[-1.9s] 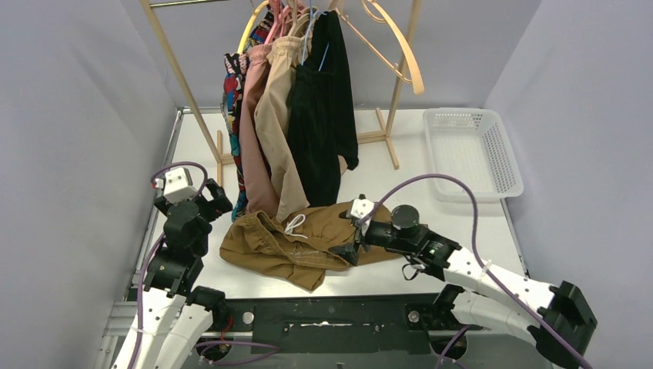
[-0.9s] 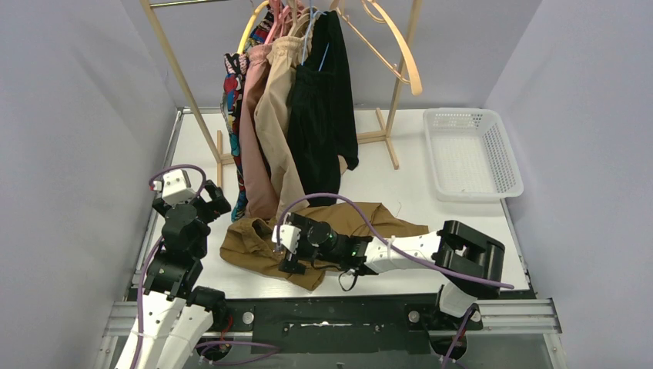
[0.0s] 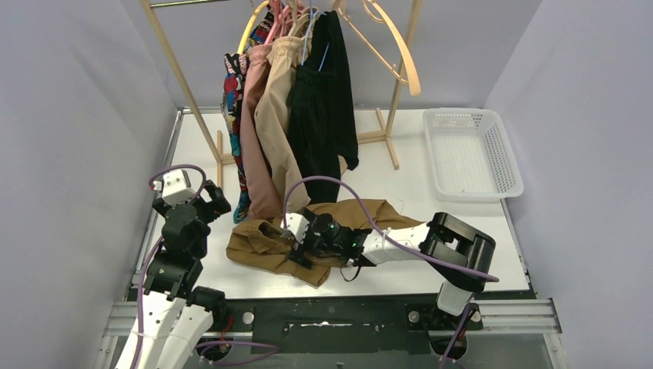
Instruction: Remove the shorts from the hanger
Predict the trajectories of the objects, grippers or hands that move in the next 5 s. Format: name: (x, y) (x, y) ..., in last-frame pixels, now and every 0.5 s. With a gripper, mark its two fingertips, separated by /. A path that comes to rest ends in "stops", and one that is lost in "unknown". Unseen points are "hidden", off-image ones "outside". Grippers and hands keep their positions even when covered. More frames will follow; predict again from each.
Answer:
brown shorts: (316, 239) (330, 232) (343, 224) (352, 223) (355, 229) (359, 235) (365, 230) (404, 182) (464, 135) (484, 131) (467, 147)
robot's right gripper: (294, 253)/(303, 225) (303, 251)/(303, 251) (323, 216)/(323, 216) (380, 225)/(381, 225) (370, 237)/(399, 241) (369, 243)/(398, 247) (383, 235)/(384, 236) (418, 183)/(421, 184) (492, 147)/(495, 148) (512, 120)/(514, 121) (477, 140)/(480, 141)

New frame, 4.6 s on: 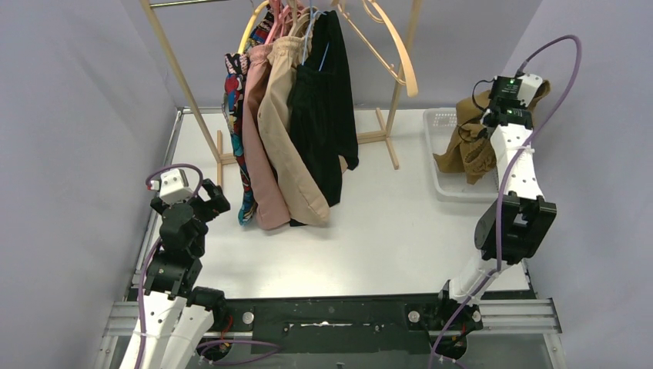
brown shorts: (484, 135) (461, 151) (436, 159) (434, 151) (429, 159) (430, 160) (430, 160) (433, 155) stops
white plastic basket: (471, 154) (469, 153) (449, 159) stops
robot's right gripper: (503, 127)/(506, 128) (466, 146)/(468, 147) (439, 154)/(441, 154) (430, 143)/(433, 143) (439, 134)/(461, 141) (425, 155)/(430, 157) (427, 143)/(445, 150) (427, 165)/(449, 179) (396, 174)/(415, 173) (336, 183)/(362, 169) (307, 135)/(337, 127)

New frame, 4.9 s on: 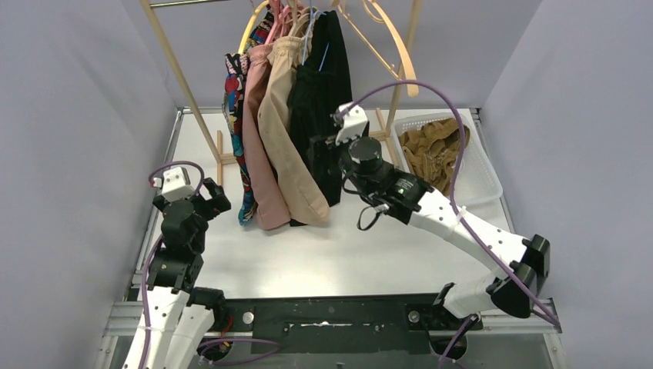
black shorts: (321, 115) (322, 115) (323, 115) (328, 114) (334, 114) (338, 113) (348, 108) (348, 114) (345, 114) stops
light blue wire hanger: (316, 41) (317, 40) (318, 38) (325, 37) (335, 36) (340, 37) (351, 39) (339, 44) (337, 37) stops
robot's right gripper: (310, 150)/(339, 140) (296, 94)/(328, 90) (295, 77)/(324, 75) (319, 78)/(339, 77) (332, 75)/(342, 74) (336, 71)/(346, 68) (347, 64)/(356, 61) (345, 59)/(347, 58) (342, 60)/(352, 56) (341, 59)/(344, 58) (337, 56)/(339, 56)

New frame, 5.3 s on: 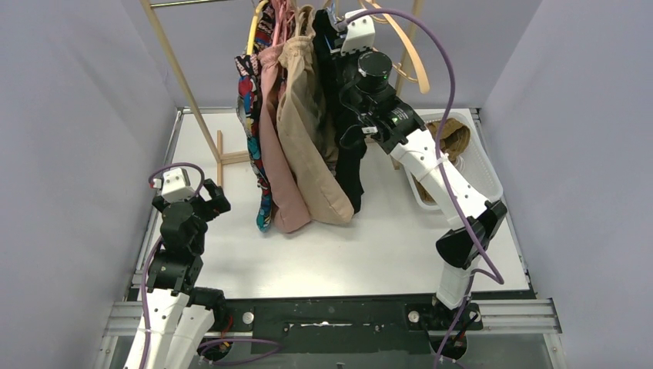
black shorts: (343, 110) (345, 108) (347, 110) (359, 141) (372, 196) (378, 214) (379, 238) (362, 246) (350, 251) (347, 252) (345, 251)
light blue wire hanger: (336, 35) (337, 30) (340, 31) (347, 70) (361, 156) (366, 172) (366, 199) (331, 201) (306, 205) (297, 211) (293, 207)
robot's left gripper: (189, 196)/(218, 187) (189, 196)/(218, 187) (189, 196)/(219, 187) (190, 196)/(219, 187) (191, 197)/(221, 188) (195, 197)/(224, 188) (195, 196)/(225, 188) (198, 193)/(227, 186) (258, 190)/(271, 197) (278, 191)/(285, 200) (291, 195)/(296, 198)
robot's right gripper: (343, 48)/(345, 48) (345, 44)/(346, 44) (347, 42)/(349, 41) (359, 79)/(361, 78) (381, 174)/(382, 174) (398, 194)/(399, 193) (400, 220)/(401, 218) (342, 207)/(343, 206) (333, 214)/(334, 212) (332, 216)/(332, 215) (325, 213)/(326, 211)

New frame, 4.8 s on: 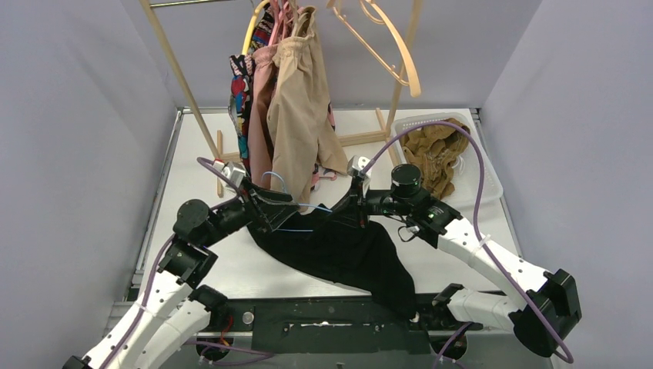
black shorts: (345, 251) (344, 251) (343, 251) (342, 252) (341, 252) (340, 252) (317, 244) (300, 241) (285, 238) stops
light blue wire hanger: (294, 209) (292, 207) (290, 209) (290, 210) (290, 211) (289, 212) (276, 203) (277, 208) stops
robot's left gripper: (292, 196)/(298, 203) (281, 191)/(290, 194) (289, 187)/(293, 188) (287, 187)/(293, 188) (287, 185)/(288, 185) (290, 188)/(290, 188) (247, 162)/(247, 162) (244, 155)/(244, 155) (275, 185)/(275, 185) stops
robot's right gripper: (327, 215)/(328, 214) (325, 211)/(326, 210) (324, 214)/(325, 213) (325, 215)/(325, 214) (326, 216)/(326, 214) (326, 216)/(326, 215) (340, 185)/(363, 166) (365, 177)/(393, 163) (344, 179)/(369, 170) (309, 207)/(324, 196) (324, 204)/(331, 199)

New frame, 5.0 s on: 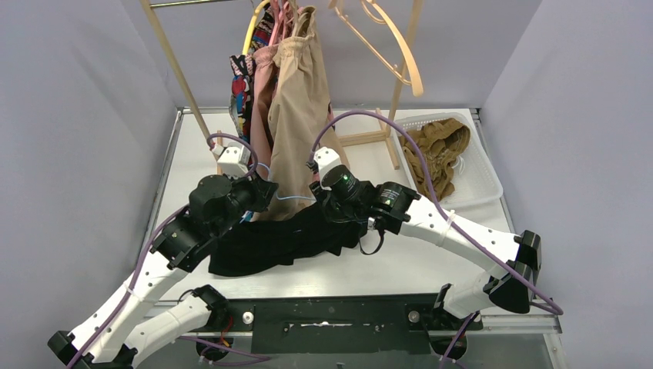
light blue wire hanger: (279, 209) (276, 206) (276, 204) (277, 207) (285, 210) (288, 213) (293, 212) (302, 205) (315, 197) (344, 174) (388, 151)
robot's left gripper: (275, 182)/(275, 182) (270, 180)/(270, 180) (262, 181)/(262, 181) (261, 184)/(261, 184) (269, 183)/(270, 183) (278, 187)/(278, 187) (285, 189)/(285, 189) (273, 191)/(290, 198) (244, 186)/(267, 193) (257, 177)/(280, 189) (251, 175)/(277, 181)
robot's right gripper: (325, 204)/(331, 199) (326, 197)/(330, 195) (342, 181)/(345, 180) (357, 196)/(360, 195) (358, 206)/(364, 202) (349, 221)/(365, 202) (344, 228)/(346, 224) (355, 230)/(355, 230) (372, 234)/(372, 234) (399, 223)/(399, 223) (426, 207)/(426, 207)

